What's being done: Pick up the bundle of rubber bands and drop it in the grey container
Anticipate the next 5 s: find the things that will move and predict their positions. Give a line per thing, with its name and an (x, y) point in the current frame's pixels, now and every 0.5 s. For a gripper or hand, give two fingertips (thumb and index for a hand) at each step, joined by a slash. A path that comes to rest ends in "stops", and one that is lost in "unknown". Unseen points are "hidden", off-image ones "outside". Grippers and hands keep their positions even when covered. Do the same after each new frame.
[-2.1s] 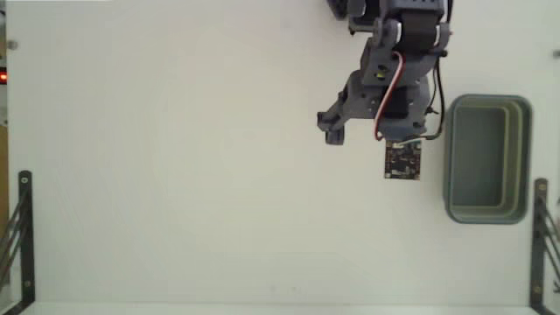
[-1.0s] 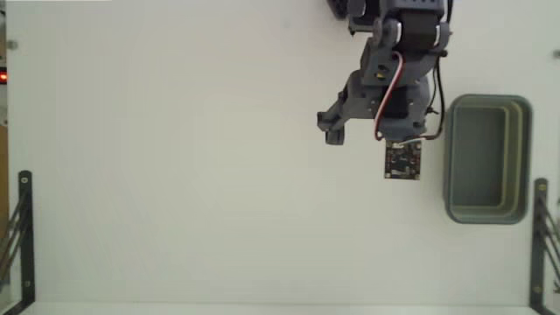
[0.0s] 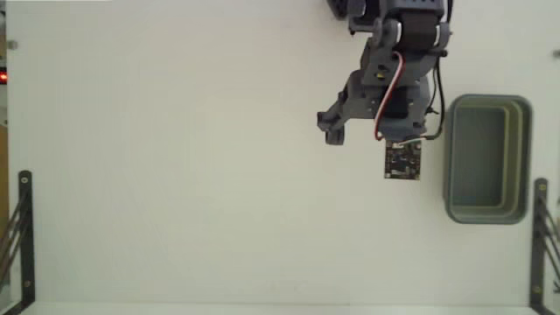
multicolored rubber band bundle: hidden (178, 90) (188, 109) stops
human hand: outside (184, 79)/(172, 106) (193, 96)/(178, 131) outside outside outside outside outside outside outside outside

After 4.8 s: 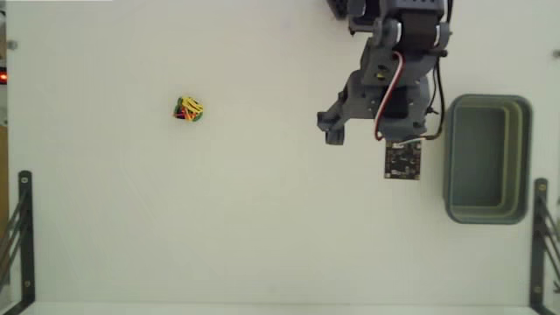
gripper: (377, 135)/(376, 62) (377, 135)/(376, 62) (377, 135)/(376, 62) (377, 135)/(376, 62) (377, 135)/(376, 62) (377, 135)/(376, 62) (367, 135)/(371, 62) (349, 132)/(362, 61) (330, 126)/(353, 59) (313, 119)/(344, 56) (298, 111)/(337, 52)

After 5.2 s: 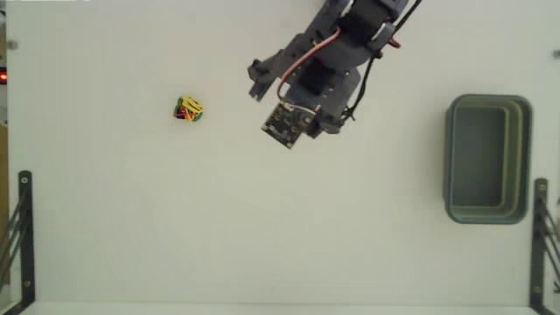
gripper: (292, 107)/(334, 51) (277, 96)/(326, 46) (265, 84)/(320, 40) (255, 72)/(315, 34) (253, 70)/(314, 34) (245, 59)/(310, 28) (245, 58)/(310, 28) (233, 67)/(299, 36) (215, 79)/(282, 47) (199, 91)/(266, 59) (184, 101)/(252, 68)

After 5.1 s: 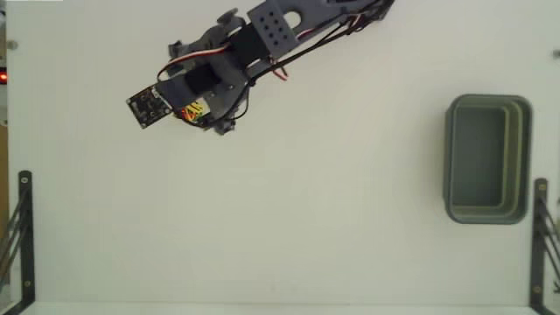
gripper: (183, 102)/(250, 69) (183, 102)/(250, 69) (176, 106)/(244, 73) (171, 110)/(239, 76) (171, 110)/(239, 76) (171, 110)/(239, 76) (169, 111)/(236, 79) (170, 112)/(236, 80) stops

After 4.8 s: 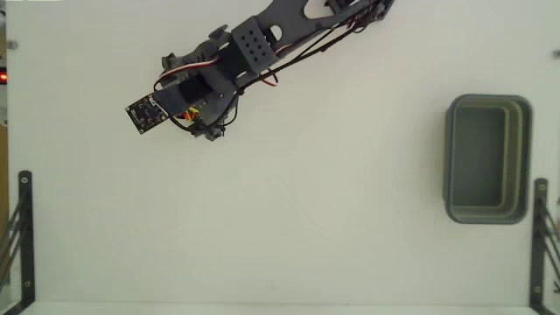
gripper: (174, 112)/(236, 82) (174, 112)/(236, 82) (174, 112)/(234, 83) (173, 112)/(232, 84) (173, 113)/(229, 86) (173, 113)/(226, 87) (173, 113)/(224, 89) (173, 114)/(221, 90) (172, 114)/(218, 92) (172, 114)/(215, 93) (172, 114)/(211, 95)

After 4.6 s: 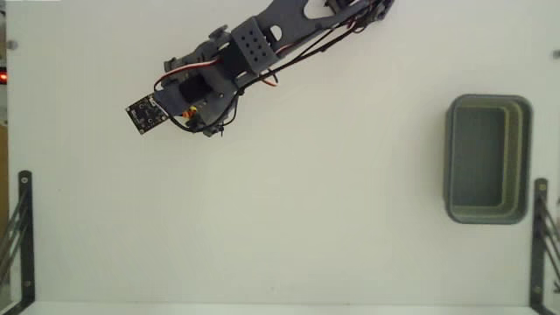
gripper: (172, 114)/(214, 94) (172, 114)/(211, 96) (172, 115)/(207, 97) (171, 115)/(204, 99) (171, 115)/(201, 100) (171, 115)/(198, 102) (171, 115)/(195, 104) stops

